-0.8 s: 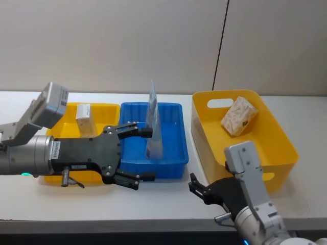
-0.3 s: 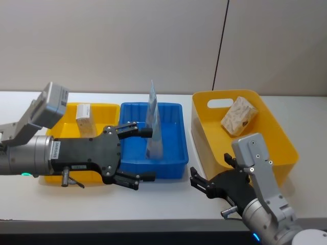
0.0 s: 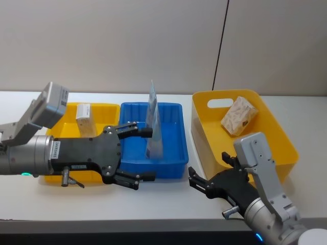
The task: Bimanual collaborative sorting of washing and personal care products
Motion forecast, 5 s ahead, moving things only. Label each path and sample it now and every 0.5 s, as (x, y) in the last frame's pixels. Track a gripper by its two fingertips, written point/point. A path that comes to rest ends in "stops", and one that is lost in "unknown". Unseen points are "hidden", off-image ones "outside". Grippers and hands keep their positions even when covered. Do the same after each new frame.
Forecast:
robot's right gripper: (191, 169)/(223, 153) (193, 166)/(225, 152) (190, 157)/(221, 146) (166, 151)/(196, 138) (149, 144)/(178, 129) (135, 141)/(163, 126) (134, 137)/(162, 123) (138, 133)/(166, 120) (135, 132)/(163, 119) (137, 129)/(162, 118) (146, 124)/(157, 120)

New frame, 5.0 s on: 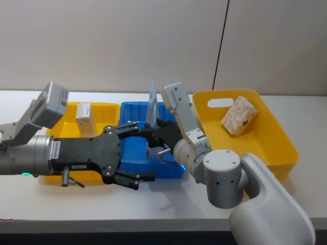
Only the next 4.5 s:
light blue and white tube: (155, 135) (156, 133) (161, 126) (167, 115) (185, 89) (221, 85) (232, 123) (250, 148) (254, 153) (254, 153)
robot's right gripper: (146, 124)/(157, 120) (153, 122)/(155, 121) (161, 116)/(162, 116) (169, 98)/(170, 98) (189, 73)/(191, 73) (227, 69)/(229, 69) (239, 85)/(242, 84) (226, 94)/(243, 91) (219, 87)/(251, 80) (220, 82)/(253, 75)

